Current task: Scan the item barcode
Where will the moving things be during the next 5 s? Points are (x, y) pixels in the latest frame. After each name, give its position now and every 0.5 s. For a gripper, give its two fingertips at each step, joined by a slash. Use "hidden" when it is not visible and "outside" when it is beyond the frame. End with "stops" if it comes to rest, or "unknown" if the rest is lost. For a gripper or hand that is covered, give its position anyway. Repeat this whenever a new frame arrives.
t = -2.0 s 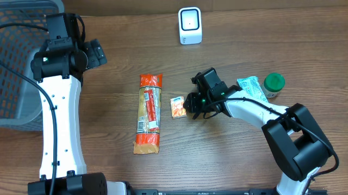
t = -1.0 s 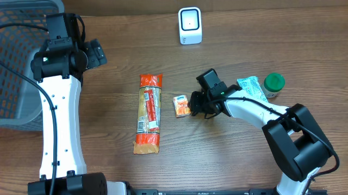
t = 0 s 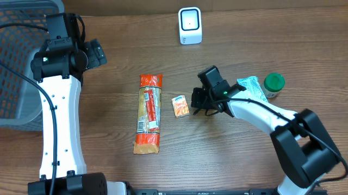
small orange tissue pack: (181, 106) (181, 106) (182, 106) (186, 104) stops
right gripper: (192, 101)/(195, 105) (188, 102)/(192, 106) (187, 103)/(191, 107) (191, 103)/(194, 107) (192, 103)/(194, 108) (185, 108)/(188, 112) (176, 112)/(180, 116) (163, 116)/(168, 121) (152, 119)/(158, 125) stops

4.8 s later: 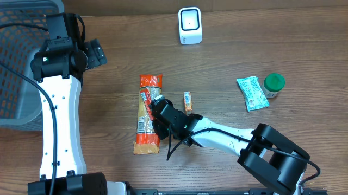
thin red stick sachet: (150, 108) (153, 106) (162, 106) (179, 115) (154, 123) (152, 129) (156, 128) (161, 131) stops
right gripper: (153, 120)/(157, 125) (153, 120)/(156, 123) (163, 124)/(165, 127) (183, 133)/(186, 135) (164, 136)/(167, 138) (160, 137)/(165, 139) (160, 133)/(165, 135) (160, 130)/(165, 131) (170, 125)/(176, 126) (175, 124)/(180, 125) (175, 126)/(180, 128)

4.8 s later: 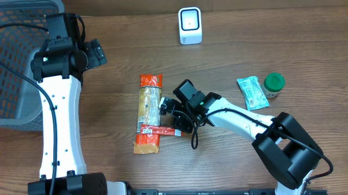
thin red stick sachet: (161, 131) (160, 131) (160, 131) (157, 131) (157, 131) (157, 130) (163, 121) (178, 101) (182, 59) (187, 29) (196, 19)
right gripper: (175, 125)/(181, 127) (174, 127)/(179, 129) (172, 129)/(178, 132) (169, 128)/(173, 130) (166, 131)/(170, 133) (167, 130)/(171, 133) (173, 123)/(176, 125) (185, 104)/(188, 106) (188, 62)/(192, 65) (194, 32)/(197, 35) (201, 23)/(204, 25)

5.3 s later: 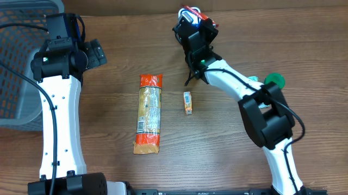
thin red stick sachet: (200, 16) (197, 22) (199, 27) (203, 25) (208, 20) (217, 25) (240, 71) (253, 93) (255, 96) stops
right gripper: (203, 19)/(206, 21) (202, 25)/(205, 27) (203, 30)/(206, 32) (207, 28)/(210, 31) (213, 25)/(216, 27) (221, 31)/(225, 33) (241, 76)/(244, 78) (251, 95)/(256, 97) (231, 91)/(238, 93) (210, 91)/(218, 93) (200, 96)/(207, 99)

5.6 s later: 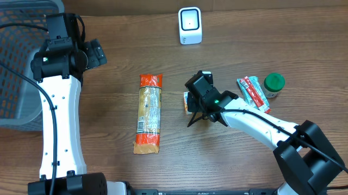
small orange tissue pack: (188, 103) (188, 103) (184, 104) (176, 105) (176, 105) (176, 105) (180, 103) (190, 94) (195, 76) (197, 62) hidden
right gripper: (188, 102)/(194, 106) (188, 105)/(194, 107) (184, 105)/(190, 108) (176, 107)/(182, 110) (178, 105)/(183, 108) (177, 106)/(181, 109) (182, 104)/(185, 106) (192, 96)/(195, 98) (195, 80)/(199, 82) (199, 52)/(203, 54) (196, 24)/(201, 25)

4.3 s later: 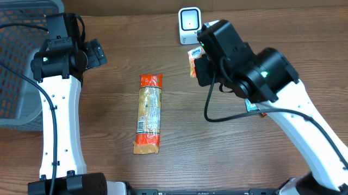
small orange tissue pack: (197, 62) hidden hidden (192, 11) (190, 12) (192, 11) (197, 13) hidden (246, 58) (248, 73) (250, 96)
right gripper: (196, 66)/(200, 68) (202, 31)/(207, 33) (188, 12)/(191, 14) (191, 12)/(196, 14) (190, 14)/(194, 16) (191, 13)/(195, 15) (195, 15)/(199, 17) (207, 17)/(211, 19) (231, 41)/(236, 42) (238, 63)/(243, 64) (228, 74)/(235, 76)

